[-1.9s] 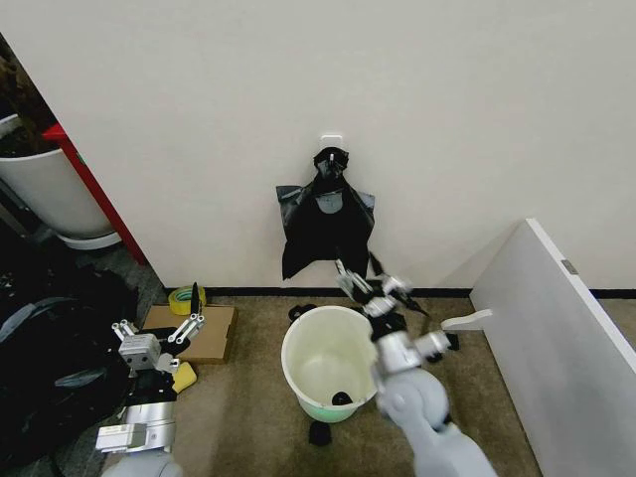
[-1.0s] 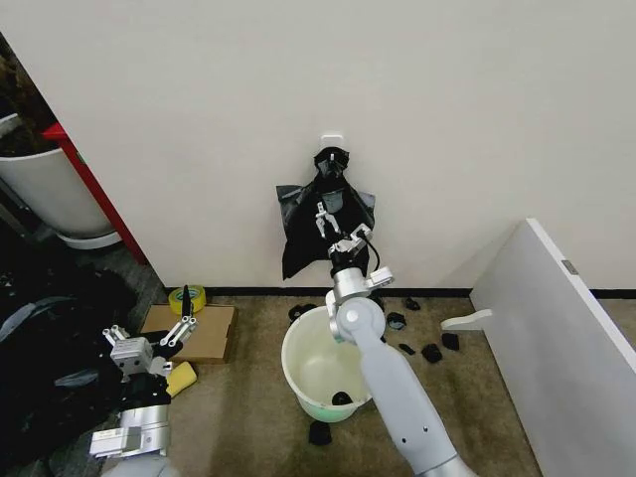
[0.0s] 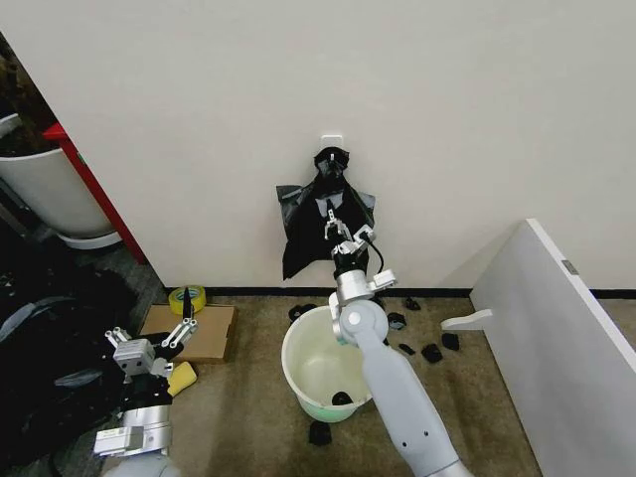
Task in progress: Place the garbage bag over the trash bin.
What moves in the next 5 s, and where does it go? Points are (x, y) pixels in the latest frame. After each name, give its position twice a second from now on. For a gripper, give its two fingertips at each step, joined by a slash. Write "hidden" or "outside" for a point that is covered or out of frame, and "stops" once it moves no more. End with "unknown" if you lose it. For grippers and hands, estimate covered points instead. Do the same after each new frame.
black garbage bag: (328, 219) (325, 237) (322, 255) (322, 262) (327, 266) (345, 266) (332, 275) (330, 261) (326, 258) stops
robot's left gripper: (129, 298)/(184, 292) (122, 294)/(178, 287) (120, 292)/(176, 284) (118, 290)/(174, 281) (119, 289)/(174, 281) (126, 289)/(180, 282) (126, 286)/(179, 280) (128, 282)/(181, 277) (128, 284)/(182, 278) stops
robot's right gripper: (330, 201)/(330, 201) (323, 258)/(323, 258) (308, 327)/(308, 327) (307, 375)/(306, 375) (315, 351)/(312, 355) (364, 326)/(342, 336) (326, 350)/(295, 386) (340, 361)/(306, 374) (362, 313)/(325, 330) (368, 285)/(344, 299) (349, 285)/(340, 292)

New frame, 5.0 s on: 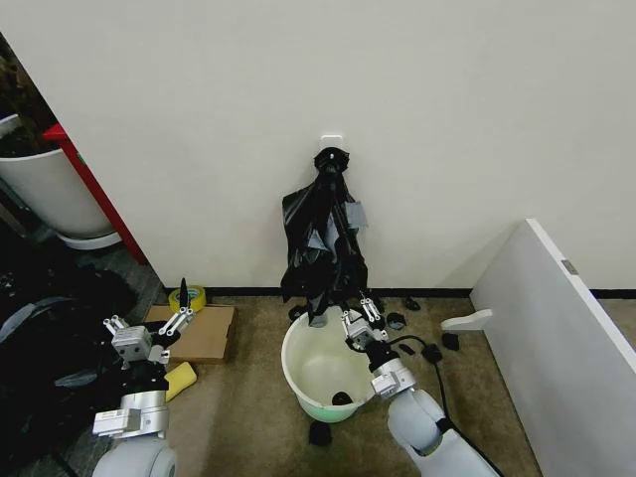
black garbage bag: (324, 256) (319, 255) (314, 254) (310, 252) (311, 252) (299, 262) (285, 277) (291, 289) (306, 304) (330, 311) (338, 322)
robot's left gripper: (127, 288)/(181, 282) (145, 276)/(197, 276) (211, 254)/(251, 281) (250, 260)/(280, 290) (257, 264)/(273, 279) (238, 268)/(240, 268) (204, 281)/(204, 281) (208, 245)/(209, 245) (238, 269)/(238, 269) (269, 300)/(269, 300) (272, 309)/(272, 309)
robot's right gripper: (349, 285)/(340, 292) (348, 288)/(348, 288) (331, 275)/(331, 275) (320, 276)/(320, 276) (319, 275)/(319, 276) (327, 288)/(327, 288) (316, 355)/(316, 355) (359, 289)/(359, 289) (368, 288)/(368, 288) (389, 278)/(388, 278) (365, 316)/(365, 316)

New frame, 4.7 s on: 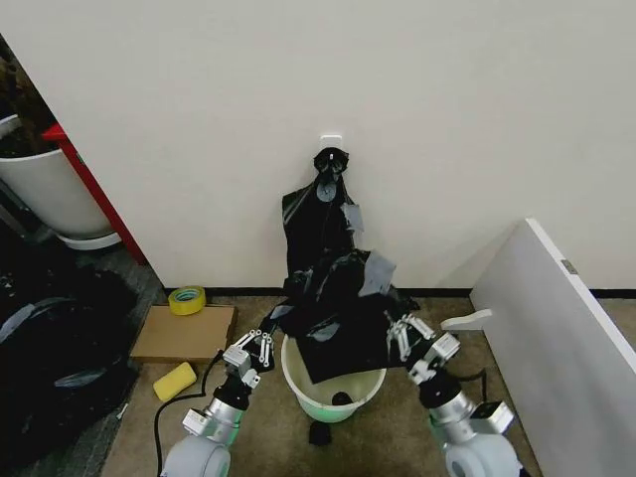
black garbage bag: (340, 313) (336, 328) (332, 343) (328, 350) (322, 353) (320, 356) (321, 357) (322, 357) (322, 356) (324, 356) (327, 364)
robot's left gripper: (276, 310)/(276, 310) (277, 318)/(277, 318) (295, 350)/(295, 350) (256, 344)/(256, 344) (259, 385)/(259, 385) (265, 388)/(265, 388) (269, 388)/(269, 388) (273, 391)/(273, 391) (274, 391)/(274, 391) (275, 390)/(275, 390) (270, 381)/(271, 381)
robot's right gripper: (382, 292)/(382, 292) (364, 326)/(363, 326) (372, 354)/(372, 354) (376, 398)/(376, 398) (375, 422)/(375, 422) (404, 376)/(387, 380) (409, 373)/(368, 380) (395, 366)/(354, 373) (393, 364)/(359, 368) (382, 366)/(369, 367) (383, 370)/(382, 370)

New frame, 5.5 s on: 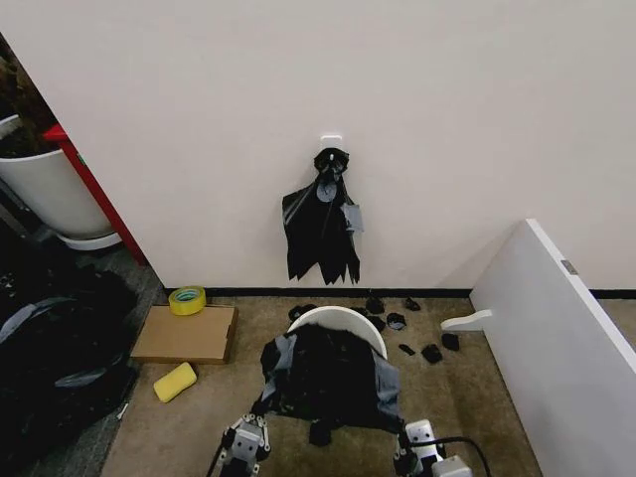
black garbage bag: (329, 380) (325, 377) (321, 375) (317, 380) (315, 388) (321, 384) (324, 386) (324, 384) stops
robot's left gripper: (261, 394)/(261, 394) (259, 395)/(259, 395) (253, 390)/(253, 390) (242, 392)/(250, 393) (212, 411)/(244, 416) (228, 387)/(266, 402) (251, 412)/(278, 446) (235, 389)/(256, 425) (176, 333)/(207, 361) (136, 315)/(178, 323) (111, 311)/(156, 308)
robot's right gripper: (399, 420)/(399, 420) (402, 395)/(402, 395) (390, 382)/(389, 382) (390, 393)/(379, 398) (400, 403)/(368, 423) (399, 394)/(362, 417) (394, 391)/(357, 414) (392, 380)/(354, 405) (389, 296)/(355, 310) (374, 303)/(353, 323) (360, 313)/(347, 325)

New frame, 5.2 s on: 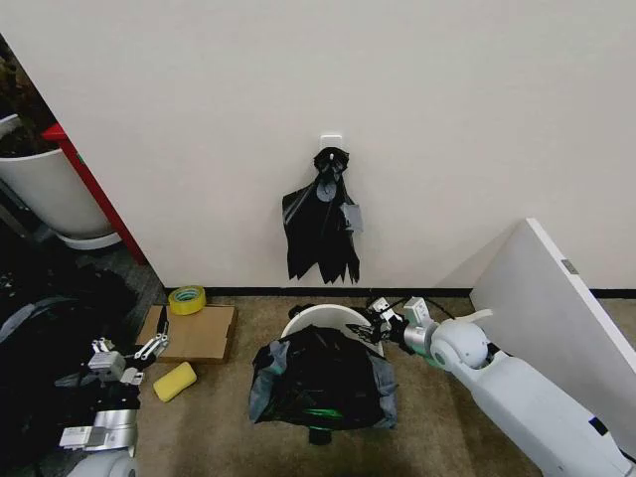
black garbage bag: (322, 381) (321, 373) (319, 363) (321, 358) (327, 362) (330, 364) (331, 363) (331, 363) (329, 364) stops
pale green trash bin: (330, 362) (336, 362) (343, 362) (348, 364) (350, 368) stops
robot's left gripper: (114, 312)/(160, 309) (118, 313)/(163, 309) (120, 312)/(165, 308) (111, 310)/(158, 305) (118, 312)/(164, 307) (132, 309)/(177, 306) (151, 305)/(195, 304) (201, 299)/(242, 302) (276, 340)/(313, 344) (289, 339)/(325, 342) (300, 354)/(336, 359)
robot's right gripper: (357, 318)/(348, 324) (369, 329)/(368, 329) (387, 366)/(386, 366) (393, 375)/(391, 373) (418, 358)/(397, 344) (392, 339)/(355, 344) (381, 344)/(361, 347) (374, 346)/(373, 346) (362, 344)/(362, 344) stops

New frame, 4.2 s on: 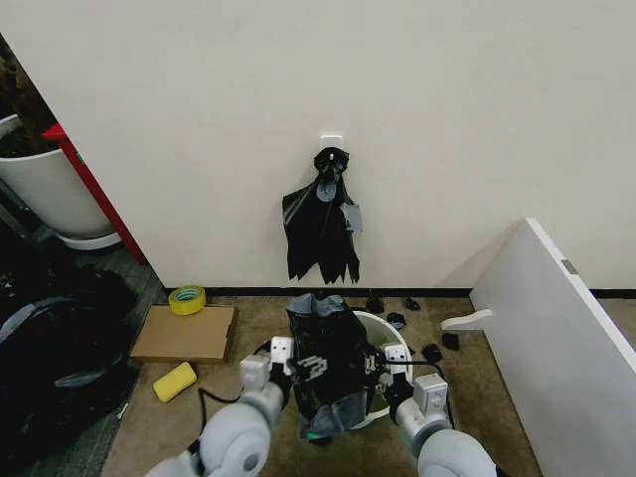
black garbage bag: (329, 364) (327, 362) (325, 360) (323, 363) (325, 344) (335, 332) (345, 320) (353, 311) (336, 303) (336, 313) (343, 341)
pale green trash bin: (356, 370) (354, 369) (352, 369) (346, 371) (326, 392) (333, 369) (339, 347) (345, 329) (330, 307) (329, 314) (333, 339)
robot's left gripper: (287, 347)/(323, 350) (296, 341)/(331, 345) (300, 356)/(329, 360) (300, 356)/(310, 357) (279, 355)/(281, 356) (269, 309)/(271, 310) (282, 328)/(284, 329) (299, 293)/(302, 294) (283, 274)/(285, 274) (281, 274)/(283, 274) (296, 297)/(298, 298)
robot's right gripper: (361, 343)/(361, 343) (359, 343)/(359, 343) (358, 345)/(358, 345) (360, 338)/(360, 338) (380, 303)/(380, 303) (392, 327)/(392, 327) (393, 312)/(392, 312) (403, 331)/(402, 331) (361, 350)/(360, 350) (389, 349)/(375, 366) (444, 289)/(422, 324)

